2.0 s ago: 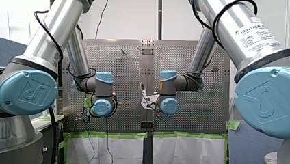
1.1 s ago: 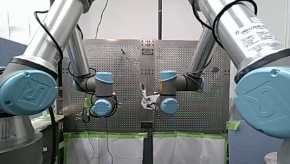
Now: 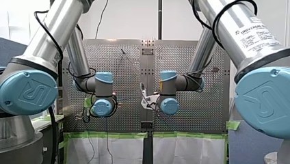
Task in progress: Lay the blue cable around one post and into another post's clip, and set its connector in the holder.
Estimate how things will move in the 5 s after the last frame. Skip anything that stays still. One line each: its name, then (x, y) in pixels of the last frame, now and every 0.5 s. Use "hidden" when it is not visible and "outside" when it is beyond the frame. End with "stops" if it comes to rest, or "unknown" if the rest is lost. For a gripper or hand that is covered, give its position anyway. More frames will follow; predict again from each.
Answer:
blue cable: (107, 126) (107, 126) (107, 126) (107, 126) (107, 127) (108, 128) (108, 127) (109, 127) (114, 124) (121, 120) (121, 111)
robot's left gripper: (114, 100) (114, 100) (114, 100) (114, 100) (115, 103) (115, 104) (115, 104) (115, 104) (122, 95) (123, 79) (120, 61)
robot's right gripper: (157, 97) (157, 97) (157, 97) (157, 97) (158, 97) (158, 97) (156, 99) (157, 101) (155, 90) (154, 70) (155, 47)

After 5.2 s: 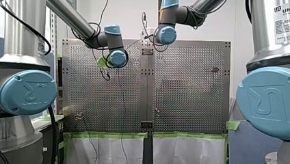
blue cable: (121, 107) (119, 104) (116, 101) (114, 99) (111, 99) (112, 98) (115, 100) (119, 99) (123, 96) (127, 95) (130, 95)
robot's left gripper: (119, 53) (113, 35) (109, 29) (108, 36) (112, 44) (112, 58) (115, 61) (116, 60) (115, 57) (115, 60) (115, 60)
robot's right gripper: (156, 36) (153, 30) (151, 39) (152, 46) (161, 42) (168, 36) (170, 43) (179, 53) (189, 64) (193, 74) (195, 93)

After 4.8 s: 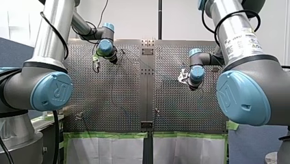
blue cable: (128, 95) (132, 96) (135, 97) (137, 98) (138, 99) (138, 100) (137, 101) (135, 102) stops
robot's right gripper: (193, 87) (199, 105) (210, 125) (220, 137) (226, 145) (222, 151) (222, 155) outside (209, 160) (203, 148) (198, 133)

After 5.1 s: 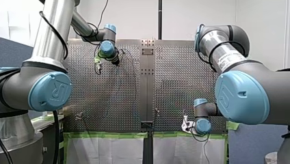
blue cable: (133, 102) (133, 100) (133, 97) stops
robot's left gripper: (117, 62) (118, 62) (117, 62) (117, 62) (116, 62) (118, 61) (117, 62) (117, 59) (110, 56) (106, 39) (113, 34)
robot's right gripper: (197, 131) (196, 119) (194, 105) (193, 98) stops

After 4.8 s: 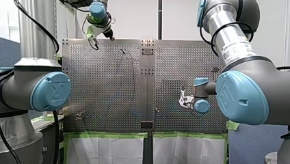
robot's left gripper: (110, 36) (115, 36) (115, 37) (115, 36) (113, 36) (113, 36) (113, 36) (111, 35) (107, 34) (113, 35) (124, 42)

